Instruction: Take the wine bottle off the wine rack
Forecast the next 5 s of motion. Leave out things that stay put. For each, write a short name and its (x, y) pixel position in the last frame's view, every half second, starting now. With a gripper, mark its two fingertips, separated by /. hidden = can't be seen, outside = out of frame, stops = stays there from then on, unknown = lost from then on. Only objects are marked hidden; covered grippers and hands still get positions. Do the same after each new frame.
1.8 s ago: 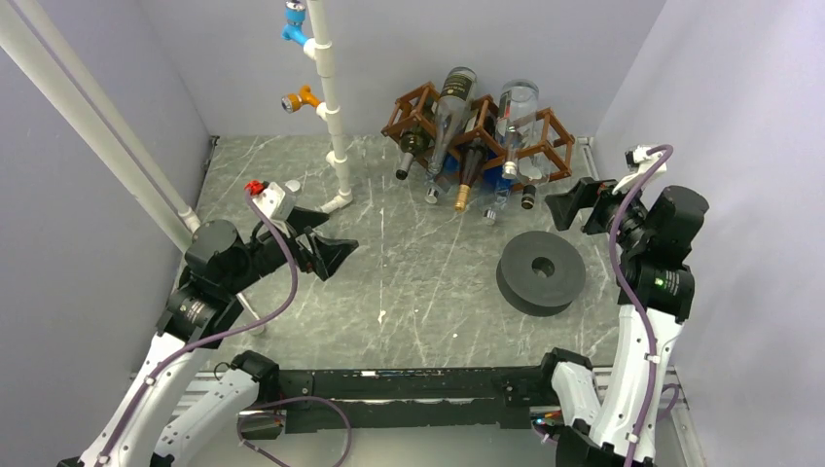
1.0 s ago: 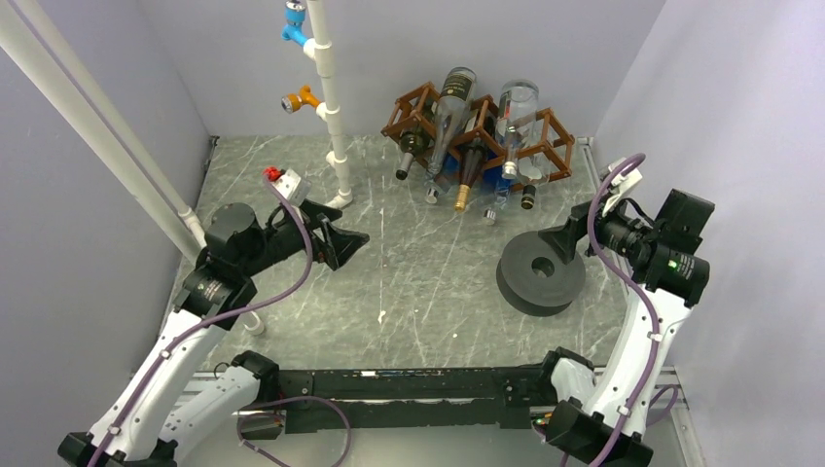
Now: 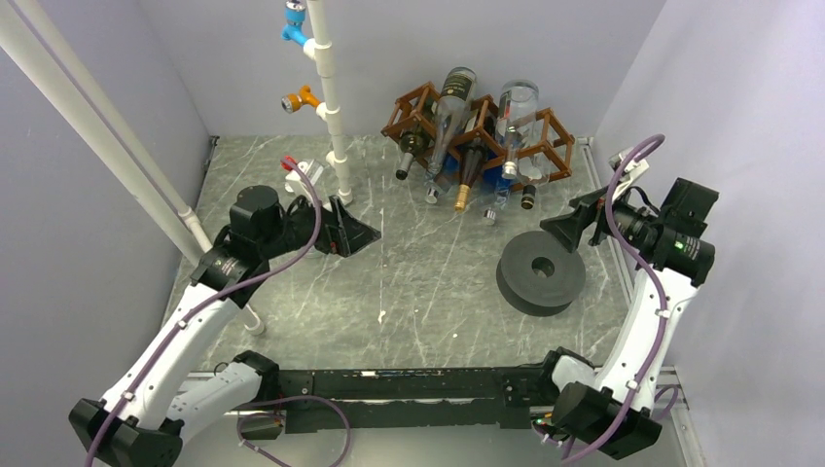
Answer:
robot's left gripper: (355, 225)/(379, 233) (350, 212)/(376, 220) (356, 211)/(383, 218) (385, 176)/(420, 183) (404, 152)/(439, 161) (417, 138)/(450, 146) (417, 134)/(445, 137) (422, 143)/(447, 144) (429, 147)/(450, 148) (433, 149)/(453, 149) (437, 152)/(454, 151)
robot's right gripper: (542, 221)/(570, 201) (539, 190)/(565, 173) (512, 180)/(536, 165) (519, 198)/(543, 188) (527, 204)/(551, 195) stops

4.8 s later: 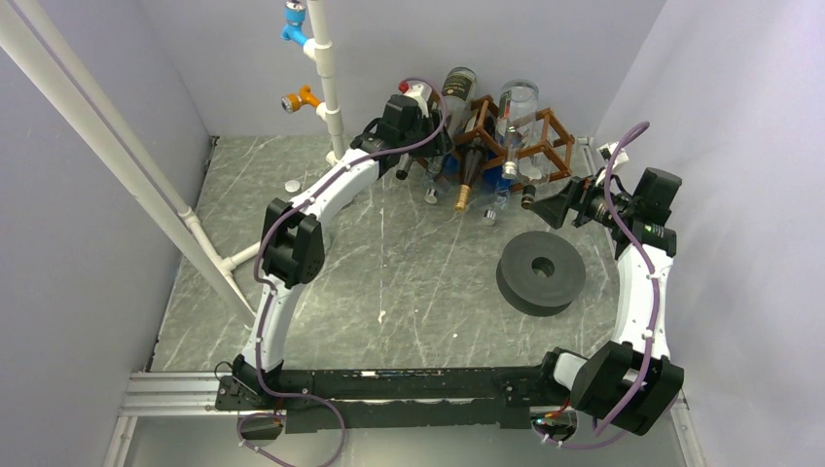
clear wine bottle with dark label: (450, 114) (450, 112) (449, 112) (449, 114) (448, 116) (447, 116) (446, 116) (445, 114) (443, 112) (439, 121) (435, 142)
robot's left gripper: (435, 148)/(453, 147) (441, 153)/(456, 151) (444, 152)/(455, 151) (443, 154)/(455, 152) (444, 156)/(455, 153) (444, 156)/(454, 153) (442, 156)/(453, 153) (442, 156)/(453, 152) (442, 153)/(451, 150) (437, 163)/(446, 159) (429, 183)/(438, 180)

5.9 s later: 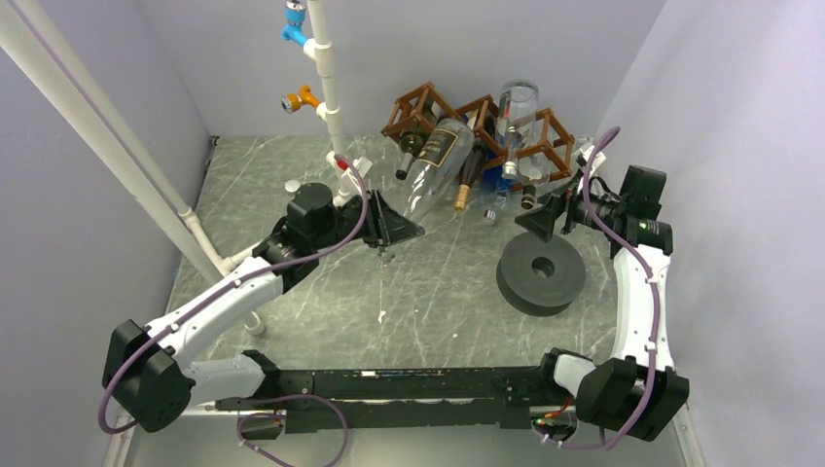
clear wine bottle with dark label: (428, 177) (427, 207) (427, 238) (427, 268) (429, 286) (432, 289) (435, 289) (437, 289) stops
robot's left gripper: (416, 229)/(423, 229) (411, 258)/(418, 259) (407, 285)/(415, 285) (403, 309)/(411, 309) (402, 323)/(412, 322) (405, 325)/(415, 323) (410, 326)/(420, 323) (414, 326)/(424, 322) (414, 325)/(424, 321) (414, 324)/(430, 317) (411, 319)/(431, 311)
robot's right gripper: (516, 218)/(538, 199) (514, 233)/(533, 202) (510, 253)/(521, 212) (498, 265)/(503, 223) (479, 285)/(475, 242) (455, 301)/(442, 261) (437, 316)/(420, 278) stops

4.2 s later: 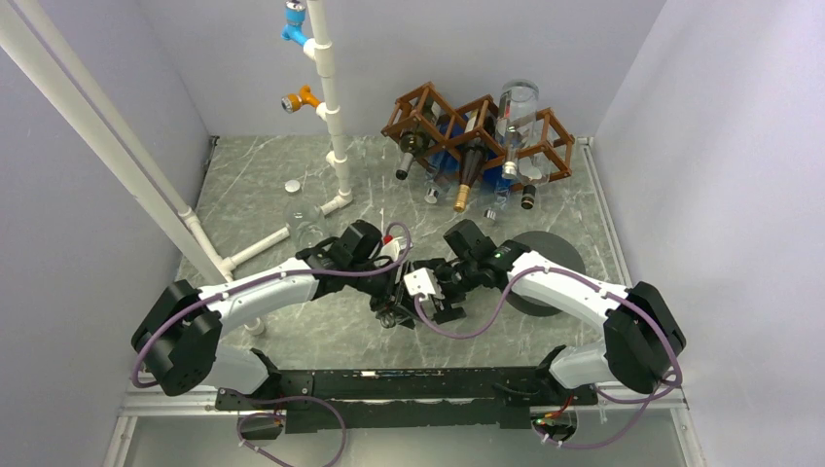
clear wine bottle with dark label: (438, 288) (440, 286) (441, 284) (444, 284) (448, 282) (453, 280) (459, 277) (462, 275) (465, 273) stops
robot's left gripper: (414, 325)/(426, 320) (411, 323)/(432, 314) (410, 312)/(428, 305) (405, 297)/(419, 298) (397, 269)/(411, 282) (379, 244)/(397, 264) (366, 243)/(385, 269) (365, 242)/(386, 269) (375, 240)/(395, 269) (389, 244)/(409, 276) (398, 234)/(418, 268)
robot's right gripper: (432, 319)/(418, 285) (430, 318)/(417, 285) (431, 317)/(418, 283) (435, 313)/(424, 280) (440, 311)/(430, 278) (444, 306)/(435, 272) (447, 300)/(440, 267) (450, 295)/(445, 263) stops

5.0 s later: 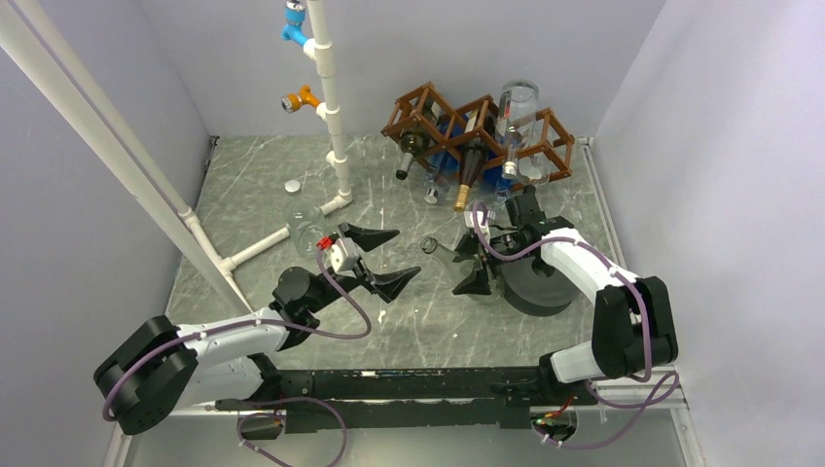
clear wine bottle with dark label: (468, 271) (468, 271) (468, 271) (468, 271) (468, 272) (460, 271) (439, 259) (413, 242) (388, 224) (376, 207) (367, 196)
robot's left gripper: (399, 232)/(419, 266) (406, 223)/(427, 257) (424, 224)/(441, 257) (441, 232)/(453, 257) (450, 240)/(455, 250) (448, 239)/(453, 249) (437, 236)/(443, 247) (410, 206)/(418, 215) (388, 178)/(397, 185) (381, 155)/(391, 160) (362, 146)/(373, 150)
robot's right gripper: (453, 290)/(449, 260) (454, 290)/(449, 260) (454, 290)/(449, 260) (454, 290)/(449, 260) (455, 291)/(450, 262) (454, 292)/(449, 261) (461, 282)/(457, 247) (470, 274)/(469, 237) stops

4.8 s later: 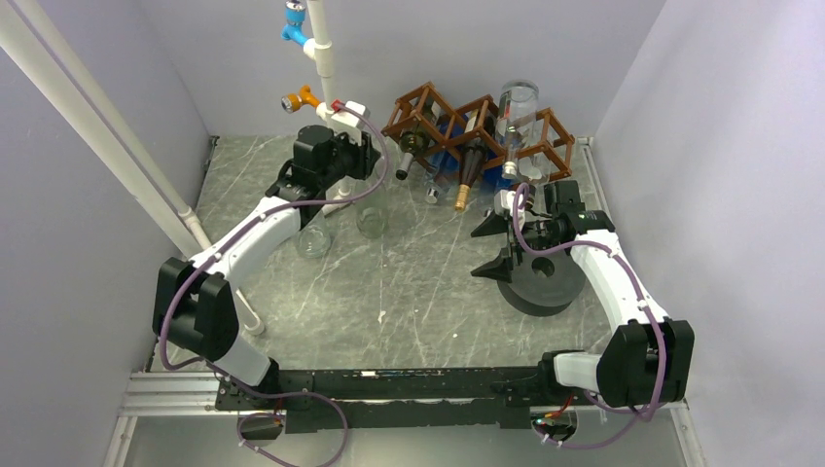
clear wine bottle with dark label: (370, 197) (362, 195) (355, 194) (348, 194) (341, 191) (333, 187) (325, 182) (313, 174) (305, 167) stops
robot's left gripper: (368, 148)/(379, 153) (359, 145)/(370, 149) (351, 144)/(362, 148) (346, 145)/(358, 150) (339, 143)/(350, 147) (337, 142)/(348, 147) (319, 130)/(331, 134) (300, 125)/(313, 128) (286, 113)/(299, 115) stops

